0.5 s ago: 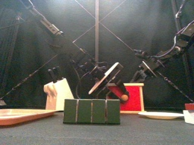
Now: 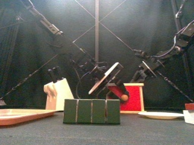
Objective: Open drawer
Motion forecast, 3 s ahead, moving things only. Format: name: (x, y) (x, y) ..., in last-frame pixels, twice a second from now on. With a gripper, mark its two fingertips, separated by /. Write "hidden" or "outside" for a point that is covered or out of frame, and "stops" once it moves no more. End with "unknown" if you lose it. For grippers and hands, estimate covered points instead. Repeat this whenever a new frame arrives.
red drawer with wooden knob: (125, 98) (125, 97) (126, 97) (127, 96) (128, 95) (129, 94) (131, 97)
left gripper: (123, 102)/(128, 95) (124, 101)/(129, 93) (125, 100)/(130, 92) (126, 99)/(132, 91) (127, 99)/(132, 90) (126, 97)/(141, 78) (125, 86)/(140, 67)

